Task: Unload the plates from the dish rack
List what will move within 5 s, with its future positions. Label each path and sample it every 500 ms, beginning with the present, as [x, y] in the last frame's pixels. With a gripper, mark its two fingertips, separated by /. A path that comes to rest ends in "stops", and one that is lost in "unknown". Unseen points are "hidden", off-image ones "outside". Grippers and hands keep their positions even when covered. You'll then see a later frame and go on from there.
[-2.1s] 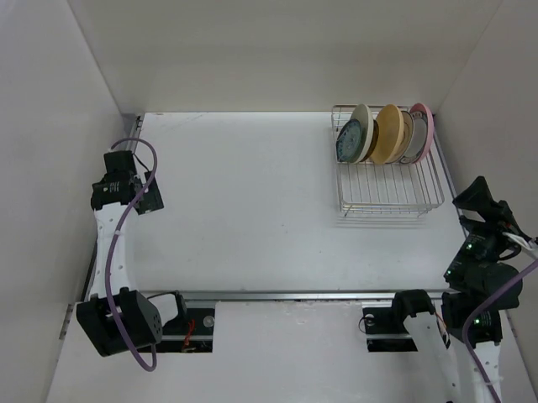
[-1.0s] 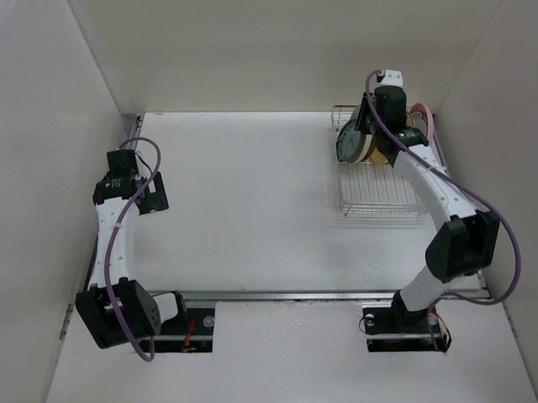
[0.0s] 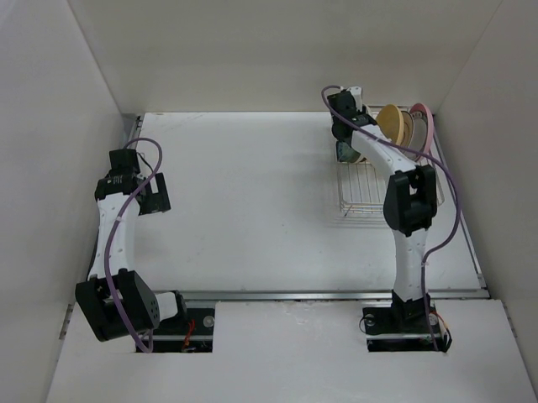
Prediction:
small blue patterned plate: [349, 141] [349, 141] hidden [268, 156] [231, 201] [223, 207] [205, 205] [190, 201] stops
cream plate: [359, 133] [359, 133] [359, 133] [359, 133] [359, 133] [359, 133] [359, 133] [359, 133] [359, 133] [364, 123] [337, 115]
robot's left gripper: [128, 217]/[163, 209] [137, 216]/[170, 209] [150, 216]/[182, 211] [197, 190]/[219, 194] [207, 199]/[215, 199] [211, 208]/[213, 208] [186, 205]/[188, 204] [168, 213]/[180, 200] [155, 209]/[173, 196] [154, 211]/[174, 200] [166, 206]/[190, 199]
robot's right gripper: [353, 135]/[363, 135] [362, 133]/[362, 133] [368, 102]/[368, 102] [274, 158]/[274, 158] [244, 186]/[244, 186] [238, 196]/[247, 192] [274, 154]/[293, 152] [351, 108]/[375, 116] [361, 123]/[374, 126] [381, 124]/[384, 125] [375, 86]/[377, 86]

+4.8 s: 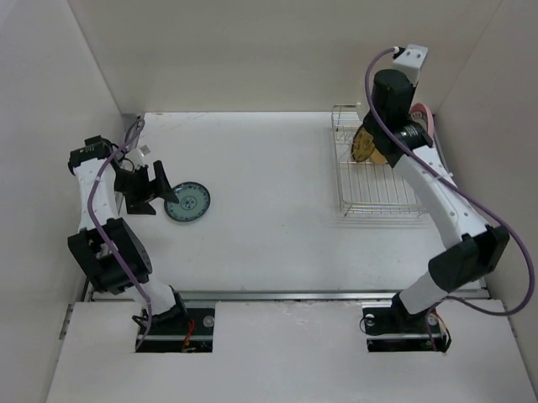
cream plate: [372, 96] [278, 149] [256, 193] stops
small yellow plate with dark rim: [365, 140] [365, 140] [365, 140] [365, 140] [365, 140] [365, 139] [378, 111] [292, 143] [236, 185] [225, 197] [195, 191]
robot's left gripper: [157, 211]/[179, 201] [170, 202]/[194, 196] [166, 207]/[191, 201] [165, 207]/[191, 202] [164, 208]/[190, 203] [164, 209]/[190, 203] [164, 209]/[191, 203] [176, 206]/[200, 202] [189, 197]/[211, 197] [204, 202]/[206, 201] [178, 199]/[180, 198]
robot's right gripper: [403, 91]/[404, 91] [298, 131]/[300, 131] [272, 183]/[281, 184] [318, 115]/[342, 116] [369, 137]/[389, 139] [371, 146]/[378, 147] [390, 126]/[391, 127] [319, 123]/[319, 123] [243, 193]/[243, 192] [240, 197]/[240, 197] [238, 189]/[244, 186]

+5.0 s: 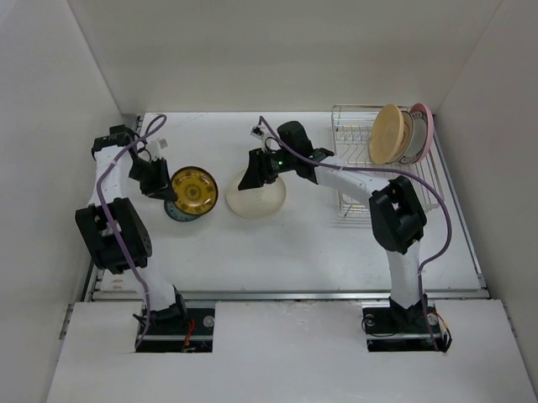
light orange plate: [387, 134] [387, 134] [387, 134] [387, 134] [387, 134] [388, 134] [406, 84] [282, 167] [254, 188] [254, 195] [254, 195]
robot's left gripper: [175, 199]/[177, 198] [170, 213]/[177, 209] [162, 212]/[169, 209] [151, 204]/[167, 199] [147, 208]/[166, 203] [149, 209]/[168, 204] [148, 209]/[168, 204] [149, 212]/[169, 206] stops
robot's right gripper: [239, 188]/[245, 185] [244, 184]/[250, 182] [246, 182]/[253, 180] [331, 122]/[350, 125] [393, 114]/[415, 120] [405, 132]/[408, 133] [427, 93]/[430, 94] [284, 157]/[286, 156] [274, 180]/[275, 180] [275, 183]/[287, 182] [283, 176]/[289, 175]

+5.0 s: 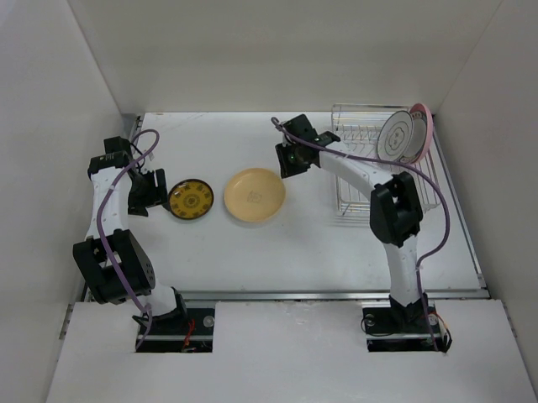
white plate with thin dark rim: [395, 136] [395, 136] [395, 136] [398, 134] [384, 83] [278, 235] [274, 262] stops
robot's right gripper: [283, 176]/[289, 175] [369, 110]/[392, 114] [405, 132]/[420, 137] [405, 141]/[405, 141] [400, 97]/[400, 97] [296, 227]/[296, 227] [291, 253]/[293, 252] [290, 222]/[306, 215] [384, 109]/[409, 113] [418, 120]/[434, 125] [425, 124]/[429, 125]

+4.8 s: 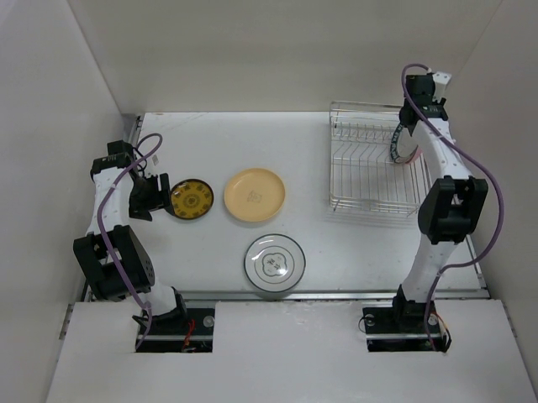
pink plate: [414, 133] [418, 134] hidden [313, 96] [276, 158] [256, 190] stops
robot's left gripper: [153, 218]/[174, 213] [153, 218]/[174, 213] [153, 219]/[174, 213] [158, 214]/[183, 210] [177, 195]/[201, 196] [172, 204]/[197, 205] stops
robot's right gripper: [419, 122]/[430, 126] [434, 130]/[435, 130] [467, 104]/[468, 104] [436, 71]/[436, 71] [292, 149]/[292, 149] [277, 181]/[277, 181] [275, 180]/[284, 177] [281, 181]/[282, 180] [276, 182]/[288, 179] [366, 99]/[395, 104] [417, 138]/[437, 149]

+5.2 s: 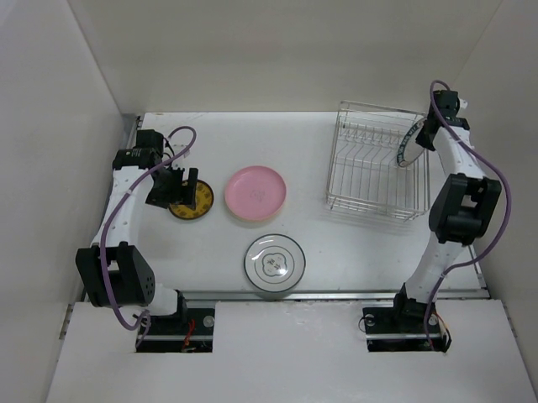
white plate with green lettered rim: [414, 142] [419, 92] [300, 155] [275, 257] [276, 259] stops
robot's right gripper: [426, 146]/[427, 146] [445, 109]/[446, 109] [293, 174]/[293, 174] [288, 247]/[288, 247] [286, 245]/[298, 235] [310, 165]/[337, 163] [307, 156]/[331, 162] [313, 167]/[318, 168] [332, 181]/[332, 181] [337, 185]/[337, 185] [335, 186]/[363, 183]

